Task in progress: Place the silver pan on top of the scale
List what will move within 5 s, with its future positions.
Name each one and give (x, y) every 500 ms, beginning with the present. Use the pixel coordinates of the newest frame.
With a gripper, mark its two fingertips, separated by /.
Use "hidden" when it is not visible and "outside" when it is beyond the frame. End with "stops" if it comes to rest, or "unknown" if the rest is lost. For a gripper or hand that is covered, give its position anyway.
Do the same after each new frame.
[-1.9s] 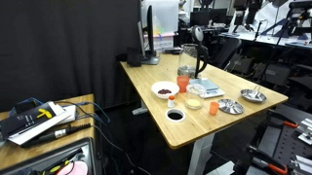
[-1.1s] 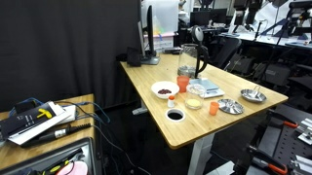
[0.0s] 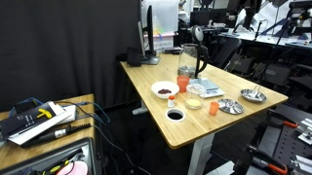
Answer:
gripper: (245, 28)/(232, 28) (260, 37)/(240, 39) (262, 38)/(240, 39) (268, 43)/(244, 43) (276, 52)/(252, 52) (276, 53)/(252, 52) (269, 68)/(248, 67) (269, 73)/(249, 73) (267, 73)/(247, 72) (263, 76)/(244, 75) (266, 83)/(248, 81)

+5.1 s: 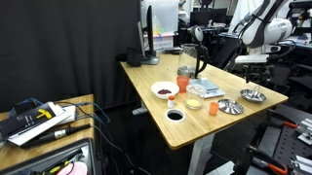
gripper: (266, 84)/(248, 82) (266, 86)/(249, 84) (264, 87)/(247, 85) (259, 88)/(245, 85) (259, 90)/(245, 86) (259, 88)/(245, 85) (256, 87)/(241, 84) (257, 88)/(241, 86) stops

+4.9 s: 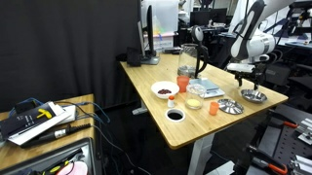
silver pan: (254, 96) (250, 94) (243, 90) (237, 87) (236, 86) (235, 84) (231, 80) (224, 78) (213, 75) (208, 78) (207, 79)
gripper: (255, 89)/(241, 86) (253, 89)/(241, 86) (246, 87)/(242, 86) (244, 87)/(243, 86) (244, 87)/(244, 86) (246, 83)/(245, 83) (242, 81)/(241, 81) (233, 73)/(232, 73) (224, 72)/(224, 72) (219, 76)/(219, 76) (219, 78)/(218, 77)

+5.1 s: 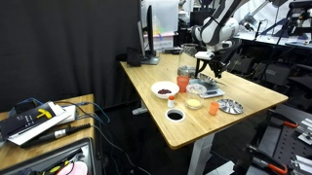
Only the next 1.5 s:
gripper: (220, 78)/(217, 77) (219, 77)/(211, 75) (228, 71)/(217, 69) (237, 71)/(224, 69)

